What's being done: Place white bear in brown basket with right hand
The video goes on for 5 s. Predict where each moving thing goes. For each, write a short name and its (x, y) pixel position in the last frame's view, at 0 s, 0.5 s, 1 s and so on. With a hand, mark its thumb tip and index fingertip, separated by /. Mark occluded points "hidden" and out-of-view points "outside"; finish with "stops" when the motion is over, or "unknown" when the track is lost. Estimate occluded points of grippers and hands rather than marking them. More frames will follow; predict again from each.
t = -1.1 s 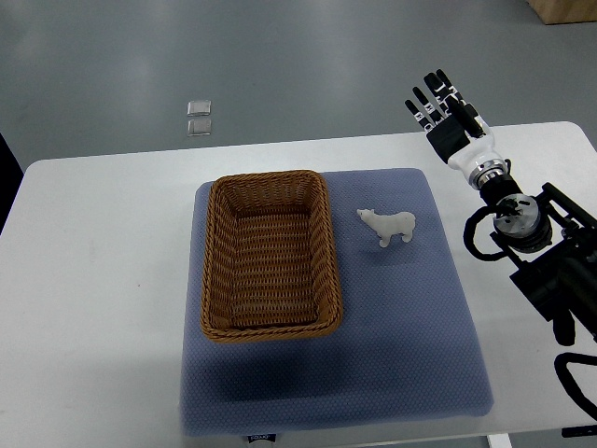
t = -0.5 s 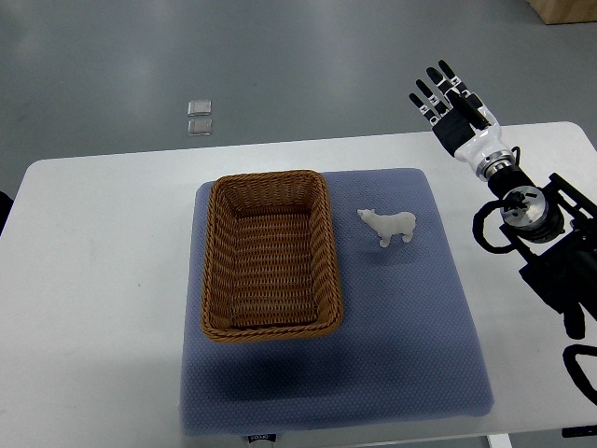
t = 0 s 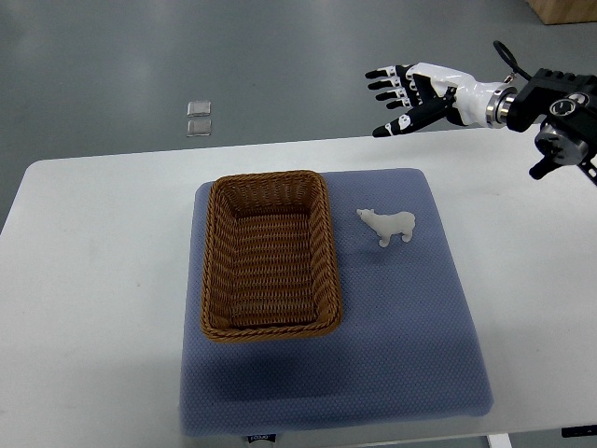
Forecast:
white toy bear: (387, 227) (387, 227) (387, 227) (387, 227) (393, 216) (395, 163) (344, 124) (255, 177) (266, 212) (269, 230) (268, 238)
five-fingered robot hand: (375, 133)/(368, 76) (385, 203)/(346, 156) (391, 234)/(355, 190) (394, 246)/(365, 204) (395, 234)/(377, 199) (392, 180)/(380, 148) (344, 142)/(329, 106) (257, 194)/(240, 162) (264, 230)/(253, 197) (264, 242)/(249, 206) (246, 224)/(217, 178)

